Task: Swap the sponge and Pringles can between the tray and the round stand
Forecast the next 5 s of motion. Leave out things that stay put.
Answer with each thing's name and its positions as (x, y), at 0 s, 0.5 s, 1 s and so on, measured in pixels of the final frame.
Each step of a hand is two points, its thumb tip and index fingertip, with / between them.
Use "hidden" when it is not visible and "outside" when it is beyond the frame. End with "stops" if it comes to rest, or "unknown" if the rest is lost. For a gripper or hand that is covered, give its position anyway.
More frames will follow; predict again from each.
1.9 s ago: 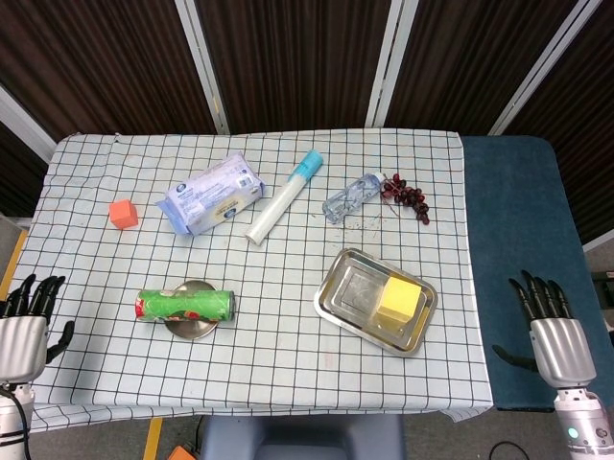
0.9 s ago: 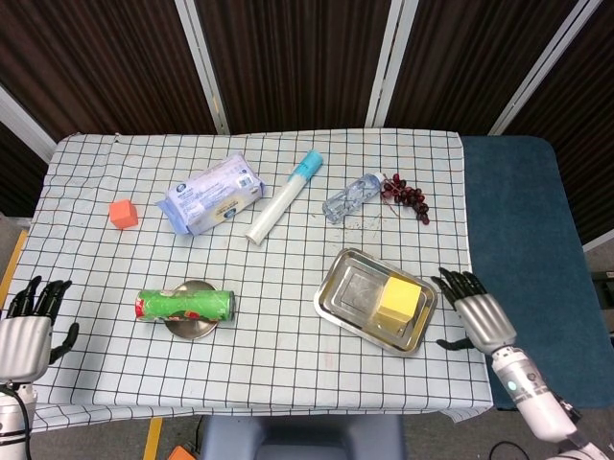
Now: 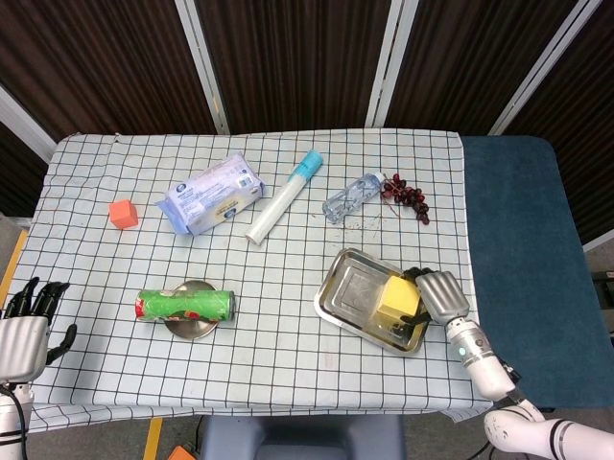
yellow sponge cube: (398, 299) (364, 288) (310, 280) (272, 276) (265, 276) stops
green Pringles can: (185, 306) (185, 306) (185, 306) (185, 306) (185, 306) (185, 306) (185, 306) (185, 306) (186, 303) (186, 300) (233, 313)
left robot hand: (74, 325)/(68, 284) (74, 327)/(70, 286) (71, 328)/(68, 287) (70, 329)/(66, 288) (71, 330)/(69, 289) (74, 332)/(71, 290) (99, 334)/(99, 285) (149, 326)/(158, 277) (171, 321)/(184, 272) (164, 315)/(174, 272) (209, 325)/(221, 286)
right robot hand: (402, 318)/(402, 276) (368, 308)/(365, 265) (315, 299)/(307, 257) (278, 295)/(268, 254) (302, 294)/(288, 247) (354, 294)/(334, 236) (479, 329)/(482, 263) (495, 338)/(508, 271) (492, 342)/(504, 275) (490, 343)/(501, 276) (495, 349)/(509, 282)

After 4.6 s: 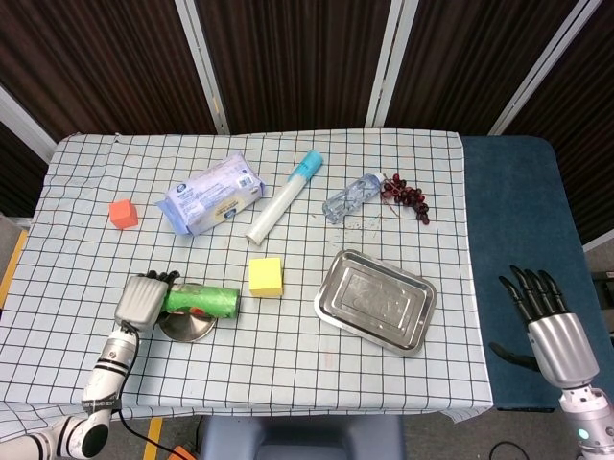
yellow sponge cube: (265, 277) (265, 277) (265, 277) (265, 277) (265, 277) (265, 277) (265, 275) (263, 270) (246, 267) (187, 277) (172, 288)
green Pringles can: (190, 299) (243, 317) (273, 330) (266, 336) (258, 337) stops
left robot hand: (168, 314)/(178, 273) (219, 328)/(232, 289) (249, 340)/(263, 299) (242, 346)/(258, 301) (237, 337)/(255, 291) (251, 312)/(272, 265) (259, 296)/(278, 252) (256, 289)/(272, 248) (239, 286)/(252, 247) (181, 297)/(191, 256) (166, 309)/(172, 266)
right robot hand: (489, 344)/(499, 277) (496, 351)/(512, 283) (501, 354)/(520, 286) (500, 352)/(518, 284) (498, 353)/(515, 286) (495, 359)/(510, 292) (495, 360)/(507, 294) (495, 358)/(506, 292) (494, 355)/(505, 289) stops

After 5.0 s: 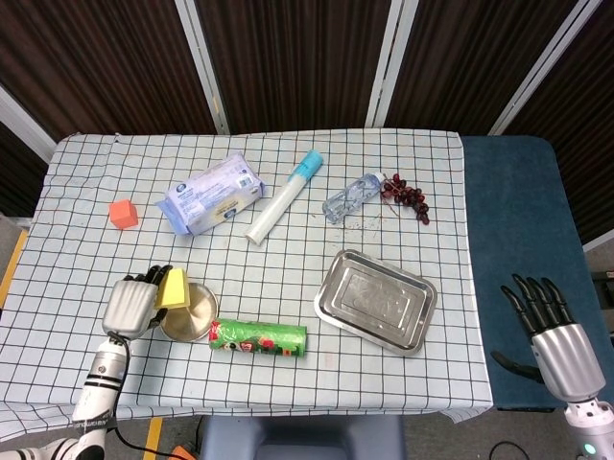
yellow sponge cube: (172, 288) (169, 301) (179, 304) stops
green Pringles can: (258, 337) (258, 337) (258, 337) (258, 337) (258, 337) (258, 337) (258, 337) (260, 333) (314, 312) (375, 293) (408, 302)
left robot hand: (166, 309)/(172, 266) (163, 321)/(170, 279) (150, 319)/(152, 267) (102, 330)/(98, 278) (68, 340)/(62, 292) (65, 344)/(61, 297) (68, 346)/(65, 300) (69, 347)/(67, 300) (73, 348)/(73, 302) (78, 350)/(79, 304) (81, 351)/(83, 305)
right robot hand: (491, 353)/(501, 287) (490, 353)/(500, 287) (490, 353)/(500, 287) (472, 354)/(476, 287) (402, 357)/(385, 292) (325, 365)/(295, 305) (295, 365)/(270, 316) (292, 351)/(276, 310) (337, 332)/(330, 291) (389, 317)/(389, 275) (419, 327)/(420, 286)

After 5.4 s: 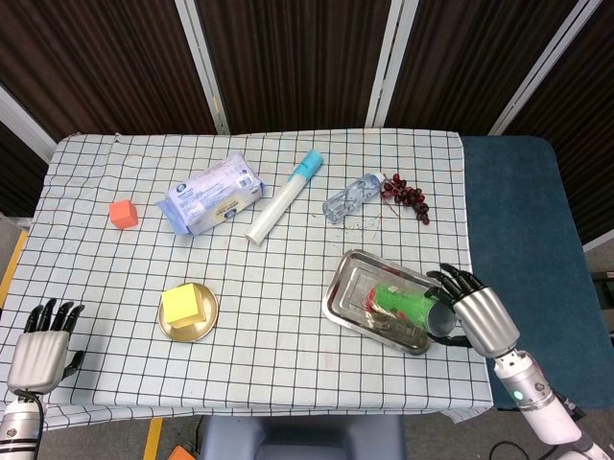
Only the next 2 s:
green Pringles can: (413, 309) (433, 311) (443, 323) stops
left robot hand: (81, 352)/(83, 306) (82, 352)/(85, 307) (82, 351)/(84, 305) (76, 347)/(76, 300) (72, 345)/(70, 298)
right robot hand: (428, 333)/(426, 293) (443, 336)/(439, 271) (460, 336)/(464, 270) (490, 334)/(507, 268) (504, 333)/(528, 268)

